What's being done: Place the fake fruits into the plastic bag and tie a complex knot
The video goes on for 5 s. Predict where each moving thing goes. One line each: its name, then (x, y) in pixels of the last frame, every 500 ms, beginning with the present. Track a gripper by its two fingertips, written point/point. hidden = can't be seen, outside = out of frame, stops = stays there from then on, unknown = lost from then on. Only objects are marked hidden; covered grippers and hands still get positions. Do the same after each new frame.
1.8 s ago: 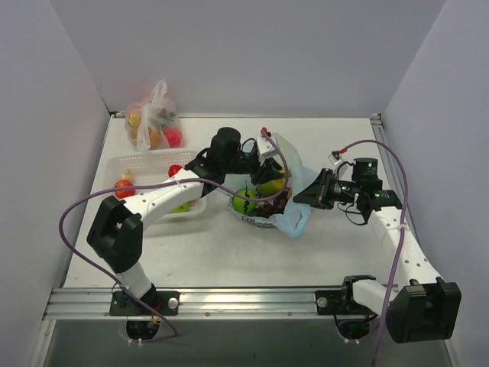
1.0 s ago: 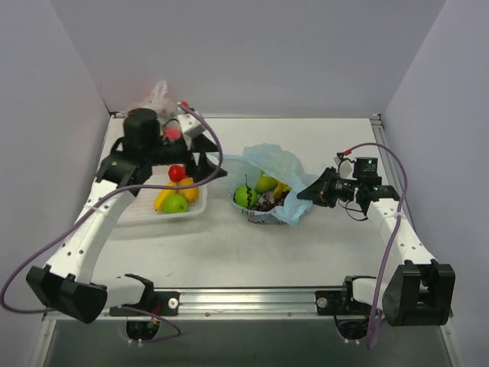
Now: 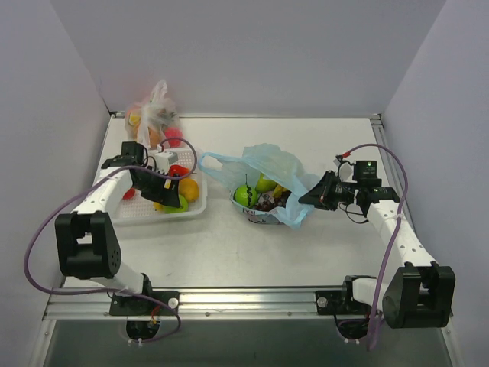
light blue printed plastic bag: (267, 186) (267, 186) (267, 186) (268, 187) (269, 187) (270, 184) (270, 182) (270, 182) (271, 182) (271, 181) (266, 169)
green apple: (176, 204) (179, 203) (211, 196) (251, 188) (277, 182) (276, 177) (275, 174) (275, 174) (275, 174) (275, 174) hidden
yellow banana bunch: (280, 185) (280, 185) (280, 185) (281, 186) (281, 184) (282, 178) (281, 172) (281, 172) (281, 172) (281, 172) hidden
robot's left gripper: (163, 200)/(180, 206) (169, 200)/(184, 205) (170, 163)/(185, 174) (249, 178)/(256, 196) (262, 166)/(275, 186) (192, 143)/(213, 155) (184, 160)/(204, 166) (179, 162)/(198, 166) (185, 169)/(202, 173) (209, 176)/(214, 178) (209, 127)/(209, 127)
robot's right gripper: (300, 200)/(301, 201) (299, 202)/(300, 203) (299, 201)/(300, 202) (299, 195)/(300, 196) (300, 190)/(301, 191) (304, 159)/(305, 159) (321, 141)/(341, 144) (300, 183)/(315, 174) (277, 181)/(293, 168) (283, 169)/(284, 168) (324, 143)/(326, 142)

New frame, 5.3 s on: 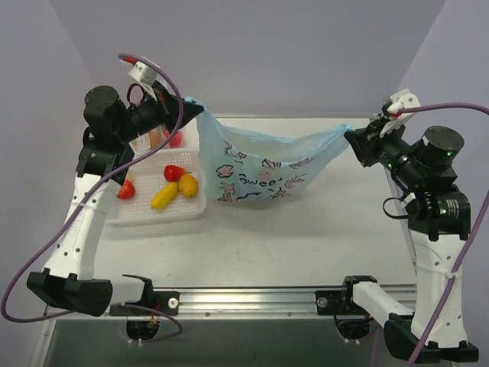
light blue printed plastic bag: (263, 162) (265, 212) (276, 179) (267, 186) (260, 192) (258, 190) (273, 193) (275, 192) (276, 192) (277, 191) (276, 197)
green apple: hidden hidden (278, 186) (266, 190) (257, 194) (257, 193) (271, 198) (273, 198) hidden hidden hidden
yellow banana bunch: hidden (271, 212) (277, 176) (267, 182) (258, 186) (258, 185) (273, 188) (276, 189) hidden hidden hidden
robot's left gripper: (202, 105)/(202, 105) (216, 157)/(216, 157) (229, 135)/(229, 135) (221, 170)/(221, 170) (209, 156)/(209, 156) (198, 145)/(208, 161) (231, 127)/(239, 164) (275, 199)/(271, 229) (273, 157)/(278, 185) (282, 156)/(284, 180) (276, 194)/(276, 194)
robot's right gripper: (346, 132)/(349, 131) (337, 163)/(339, 162) (347, 159)/(349, 158) (328, 179)/(330, 178) (318, 171)/(333, 165) (319, 159)/(320, 158) (320, 161)/(322, 160) (326, 165)/(327, 164) (327, 173)/(329, 172) (324, 176)/(326, 174) (311, 175)/(331, 162)

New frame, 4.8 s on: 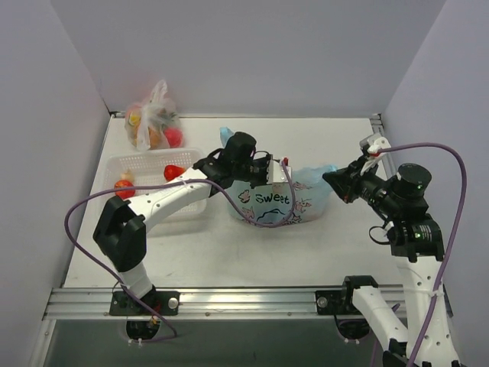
light blue printed plastic bag: (278, 191) (276, 197) (277, 195) (277, 195) (277, 198) (275, 207) (273, 215) (273, 222) stops
yellow banana bunch: hidden hidden (277, 190) (277, 190) hidden (274, 185) hidden (271, 205) hidden (273, 202) (274, 206)
robot's left gripper: (279, 177)/(279, 178) (273, 184)/(273, 184) (274, 187)/(274, 187) (274, 188)/(274, 188) (269, 208)/(269, 208) (269, 206)/(269, 206) (272, 212)/(272, 212) (265, 224)/(265, 224) (273, 200)/(273, 200) (267, 233)/(267, 233) (251, 193)/(249, 220)
robot's right gripper: (324, 174)/(326, 173) (320, 185)/(345, 166) (319, 205)/(336, 180) (303, 194)/(314, 171) (304, 177)/(305, 177) (301, 186)/(301, 186) (308, 187)/(309, 187) (294, 207)/(305, 204) (302, 179)/(303, 179) (302, 204)/(303, 204) (303, 205)/(305, 205)

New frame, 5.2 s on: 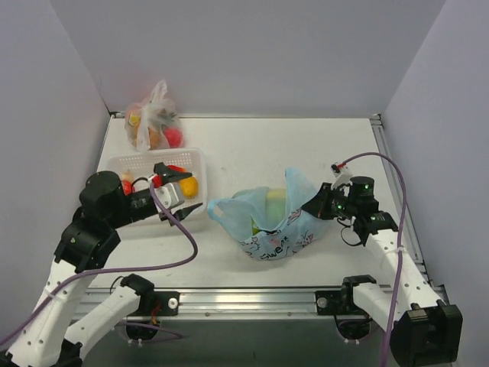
light blue printed plastic bag: (274, 220) (274, 220) (278, 220) (280, 221) (275, 220) (275, 221) (275, 222) (272, 228) stops
dark purple grapes: hidden (267, 237) (266, 239) (268, 240) hidden (267, 239) hidden (274, 245) stops
robot's left gripper: (194, 175)/(204, 203) (209, 202)/(213, 229) (241, 192)/(243, 220) (250, 212)/(250, 212) (238, 215)/(224, 239) (236, 209)/(233, 236) (256, 214)/(256, 214) (267, 223)/(267, 224) (273, 218)/(271, 224) (265, 212)/(260, 227) (262, 217)/(262, 217)
robot's right gripper: (303, 206)/(304, 206) (301, 208)/(302, 208) (299, 208)/(300, 208) (298, 210)/(299, 209) (299, 207)/(300, 207) (298, 208)/(300, 208) (297, 207)/(298, 207) (287, 214)/(289, 212) (282, 218)/(283, 216) stops

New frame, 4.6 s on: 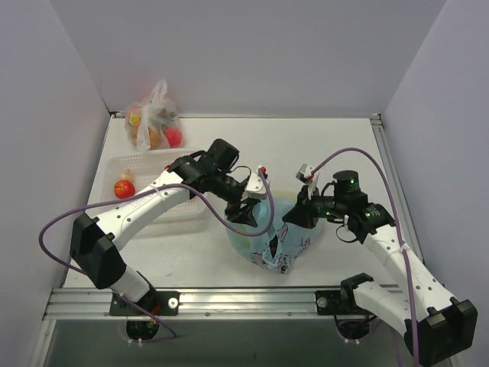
light blue printed plastic bag: (272, 230) (271, 231) (270, 230) (270, 230) (270, 230) (270, 229) (270, 229) (270, 229) (271, 228) (272, 218) (280, 210)
robot's left gripper: (262, 211)/(258, 226) (268, 216)/(268, 216) (276, 214)/(276, 214) (281, 215)/(281, 215) (267, 194)/(267, 207) (252, 170)/(254, 191) (262, 175)/(257, 198) (262, 190)/(262, 192) (249, 199)/(249, 199) (266, 218)/(266, 218) (274, 151)/(274, 151)
robot's right gripper: (282, 218)/(283, 217) (280, 224)/(284, 217) (277, 237)/(282, 215) (274, 221)/(276, 215) (275, 220)/(276, 218) (276, 223)/(276, 221) (277, 223)/(277, 221) (277, 223)/(277, 221) (276, 212)/(277, 211) (277, 203)/(278, 204) (291, 171)/(291, 172)

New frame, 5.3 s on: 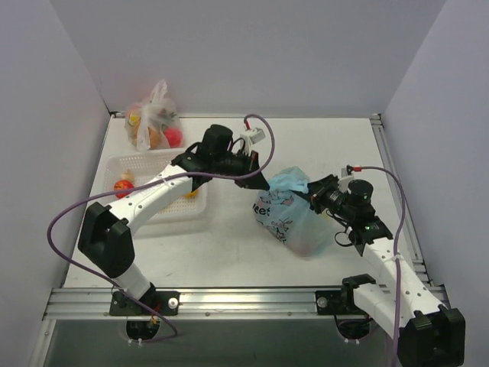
robot's left gripper: (268, 186)/(268, 186) (272, 206)/(272, 206) (274, 197)/(274, 197) (274, 200)/(274, 200) (265, 192)/(269, 195) (261, 166)/(270, 176) (268, 172)/(271, 176) (257, 190)/(257, 190) (269, 205)/(269, 205) (281, 210)/(281, 210) (284, 204)/(284, 204)
robot's right gripper: (292, 186)/(292, 188) (289, 198)/(291, 201) (286, 207)/(306, 204) (284, 199)/(295, 196) (291, 195)/(292, 195) (286, 197)/(287, 197) (286, 197)/(287, 197) (288, 197)/(289, 197) (287, 196)/(288, 196) (285, 200)/(288, 201) (300, 208)/(314, 205)

